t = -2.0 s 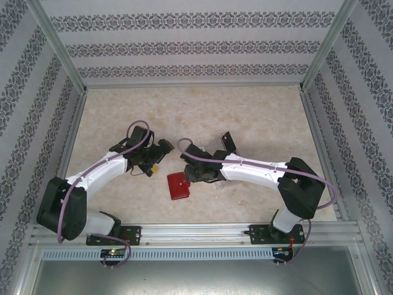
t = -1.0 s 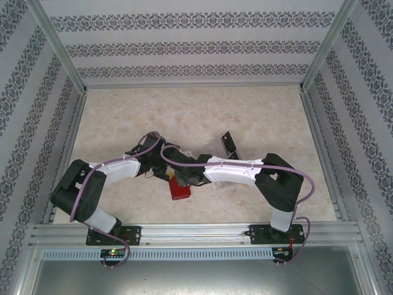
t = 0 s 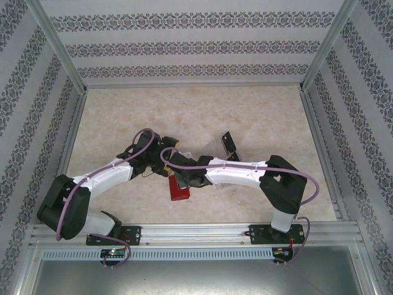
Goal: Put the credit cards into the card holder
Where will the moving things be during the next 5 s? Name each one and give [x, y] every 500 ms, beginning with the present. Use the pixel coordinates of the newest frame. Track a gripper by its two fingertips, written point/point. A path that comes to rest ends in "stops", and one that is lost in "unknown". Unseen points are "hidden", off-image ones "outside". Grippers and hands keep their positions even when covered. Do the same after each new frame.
robot's left gripper: [172, 166]/[178, 146] [169, 173]/[176, 153] [169, 173]/[176, 153] [169, 173]/[176, 153] [170, 173]/[176, 152] [170, 172]/[176, 152] [170, 172]/[176, 152] [170, 173]/[176, 153] [170, 173]/[177, 153] [170, 173]/[177, 153] [152, 179]/[165, 162]

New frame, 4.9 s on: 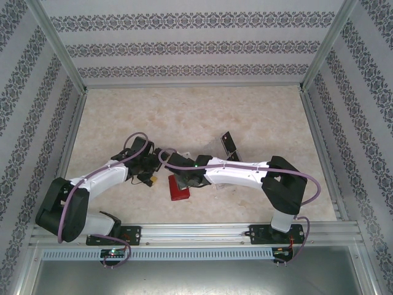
robot's left gripper: [156, 177]/[167, 159] [149, 182]/[167, 173] [151, 187]/[170, 180] stops
robot's right gripper: [186, 179]/[186, 179] [185, 181]/[185, 181] [183, 181]/[184, 181] [181, 184]/[181, 184] stops

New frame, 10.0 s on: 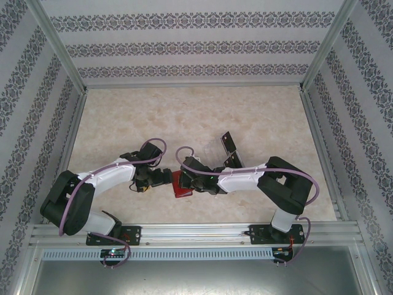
red leather card holder: [182, 184] [182, 184] [183, 183] [183, 183] [183, 184] [184, 184] [185, 185] [186, 186] [188, 187] [189, 187] [192, 188]
robot's right gripper: [183, 181]/[184, 181] [185, 181]/[185, 181] [185, 180]/[185, 180] [186, 181]/[186, 181] [187, 183]/[188, 183] [186, 184]/[187, 184] [187, 186]/[188, 186] [191, 187]/[192, 187] [188, 187]/[192, 187] [187, 187]/[192, 187] [190, 187]/[196, 187]

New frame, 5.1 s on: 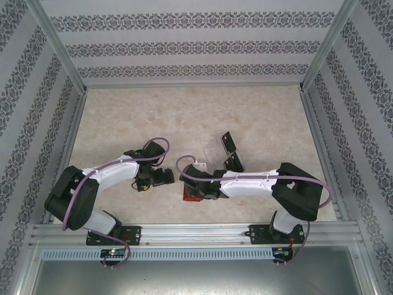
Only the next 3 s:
robot's left gripper: [149, 188]/[169, 183] [149, 188]/[169, 183] [149, 188]/[170, 183] [140, 166]/[161, 161] [106, 139]/[129, 137] [109, 140]/[132, 139] [115, 139]/[136, 139]
robot's right gripper: [191, 187]/[197, 187] [188, 187]/[195, 186] [187, 182]/[196, 181] [211, 143]/[234, 146] [265, 131]/[288, 138] [259, 132]/[281, 135] [258, 133]/[279, 135]

